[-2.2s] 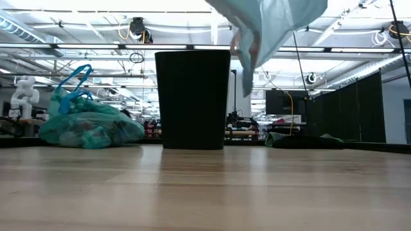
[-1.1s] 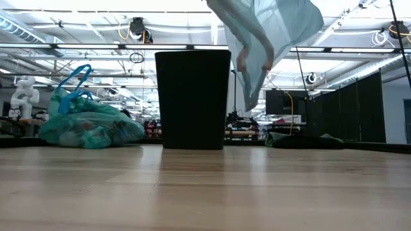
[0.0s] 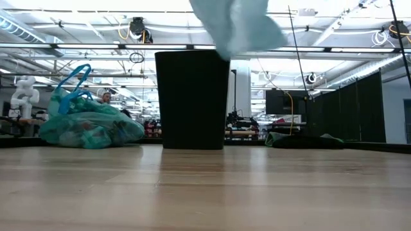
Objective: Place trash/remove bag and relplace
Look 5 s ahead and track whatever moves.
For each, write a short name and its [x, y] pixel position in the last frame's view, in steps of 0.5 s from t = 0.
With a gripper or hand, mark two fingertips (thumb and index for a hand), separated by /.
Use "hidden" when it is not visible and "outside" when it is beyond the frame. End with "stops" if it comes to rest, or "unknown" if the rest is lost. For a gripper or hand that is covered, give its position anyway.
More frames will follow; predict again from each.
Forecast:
black trash bin: [193, 98] [193, 98] [193, 98] [193, 98] [193, 95] [194, 82] [192, 79] [189, 79] stops
pale blue trash bag: [236, 16] [181, 10] [134, 11] [122, 14] [108, 13] [111, 12] [116, 9] [121, 5] [133, 3] [177, 8] [180, 14]
robot's right gripper: outside outside outside [198, 36]/[200, 42] [194, 60]/[194, 61] [199, 19]/[199, 19] [178, 5]/[180, 14] outside outside outside outside

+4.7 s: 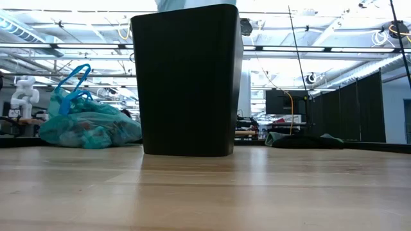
pale blue trash bag: [195, 10] [182, 14] [190, 14] [197, 15] [198, 15] [199, 15] [198, 15] [191, 15] [187, 15] [191, 16] [200, 16]

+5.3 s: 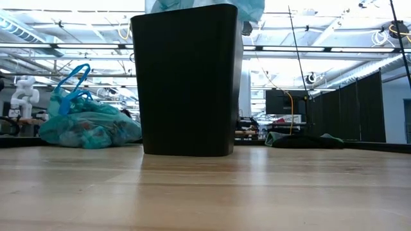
robot's left gripper: outside outside outside outside outside [183, 1]/outside outside outside outside outside outside

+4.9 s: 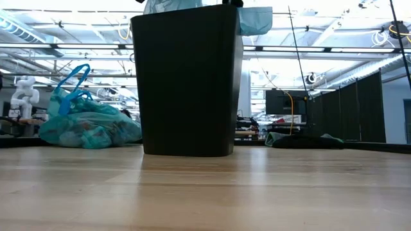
pale blue trash bag: [207, 19] [207, 20] [207, 19] [206, 19] [202, 19] [196, 20] [188, 21] [188, 20] [189, 20] [185, 20] [179, 18]
robot's left gripper: outside outside [195, 4]/[196, 2] outside outside outside outside outside outside outside outside
robot's right gripper: outside outside outside outside [247, 7]/[247, 7] [237, 19]/[237, 19] [212, 34]/[212, 34] [230, 6]/[230, 6] [266, 20]/[266, 20] [224, 6]/[224, 6] [187, 44]/[187, 44]

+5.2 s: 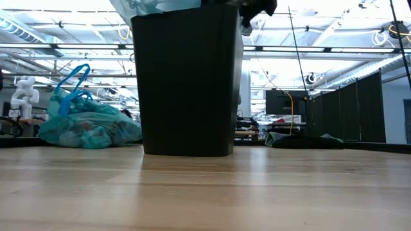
pale blue trash bag: [177, 18] [182, 17] [185, 16] [185, 15] [187, 15] stops
robot's left gripper: outside outside outside [204, 1]/outside [207, 2]/outside [207, 4]/outside outside outside outside outside [172, 4]/[172, 4]
robot's right gripper: [187, 48]/[187, 48] [224, 21]/[224, 21] [218, 4]/[218, 4] outside outside/[218, 7] outside/[212, 5] outside outside outside outside outside

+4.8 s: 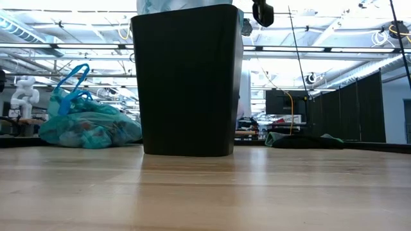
pale blue trash bag: [189, 15] [191, 15] [196, 21] [198, 27] [198, 29] [196, 23] [192, 22] [188, 21] [195, 21] [199, 20] [202, 19]
white plastic bag: [238, 114] [244, 114] [259, 117] [262, 115] [267, 114] [273, 117] [278, 122] [281, 121] stops
hand on the left: outside [249, 93]/[250, 97] [258, 92]/[260, 97] [262, 89]/[263, 93] [268, 87]/[268, 92] [275, 89]/[275, 94] [273, 90]/[273, 95] [272, 93]/[272, 98] [272, 97]/[271, 102] [268, 103]/[269, 109] [265, 108]/[266, 115]
hand on the right: outside outside [254, 103]/[257, 106] outside outside [277, 109]/[279, 114] [277, 107]/[277, 111] [276, 106]/[276, 110] [273, 106]/[274, 110] [271, 106]/[272, 111] [269, 107]/[270, 111]
robot's left gripper: outside [147, 5]/[147, 5] [141, 24]/[141, 24] [135, 41]/[135, 41] [144, 50]/[144, 50] [135, 28]/[135, 28] [132, 24]/[132, 24] [137, 10]/[137, 10] [135, 2]/[135, 2] outside outside
robot's right gripper: outside [242, 3]/[242, 3] [259, 18]/[259, 18] [259, 39]/[259, 39] [259, 56]/[259, 56] outside/[265, 10] outside outside [200, 3]/[200, 3] outside outside

